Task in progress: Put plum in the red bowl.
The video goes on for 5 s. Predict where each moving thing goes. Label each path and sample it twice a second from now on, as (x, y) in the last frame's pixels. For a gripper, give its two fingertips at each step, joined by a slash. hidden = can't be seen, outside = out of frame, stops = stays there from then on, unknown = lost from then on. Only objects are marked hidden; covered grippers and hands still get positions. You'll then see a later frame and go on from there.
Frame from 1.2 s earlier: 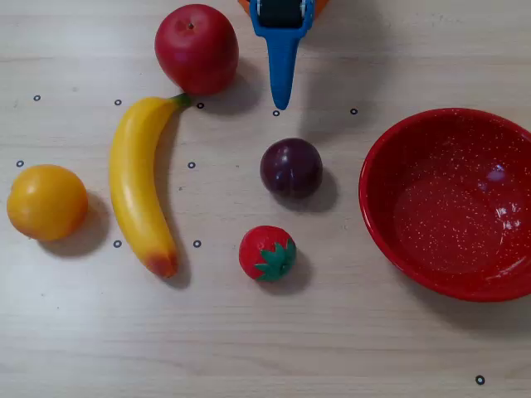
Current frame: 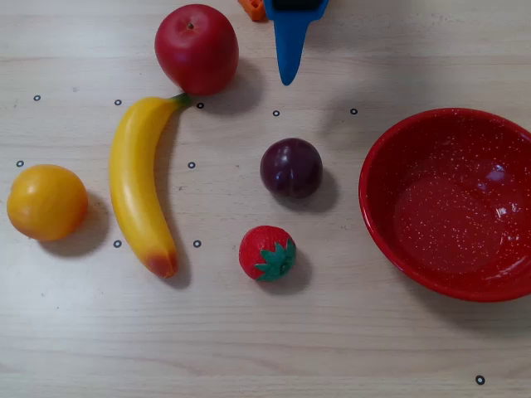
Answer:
blue robot gripper: (287, 84)/(286, 80) (295, 124)/(291, 104) (306, 175)/(297, 132) (314, 226)/(298, 153) (312, 244)/(293, 156) (309, 249)/(290, 157) (307, 255)/(286, 159) (315, 248)/(291, 157) (320, 245)/(295, 158) (316, 237)/(294, 157) (315, 226)/(294, 155)

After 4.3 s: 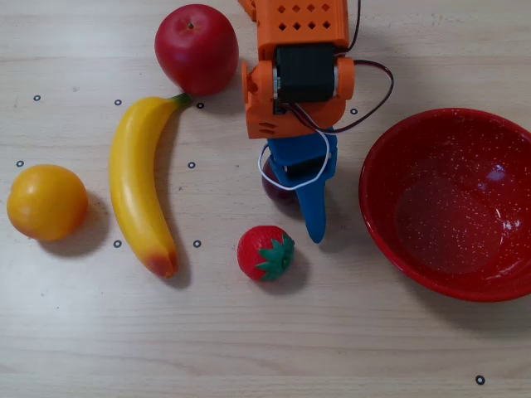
dark purple plum: (293, 174) (293, 169) (294, 164) (300, 142) (356, 69) (493, 91) (454, 181) (442, 206) (430, 231) (422, 231) (422, 232)
blue robot gripper: (317, 241)/(295, 158) (315, 231)/(294, 156) (314, 220)/(293, 154) (319, 195)/(297, 136) (382, 121)/(342, 74) (526, 122)/(454, 95) (488, 204)/(413, 163) (403, 164)/(360, 137) (317, 124)/(308, 111) (288, 117)/(288, 110) (287, 110)/(287, 105)

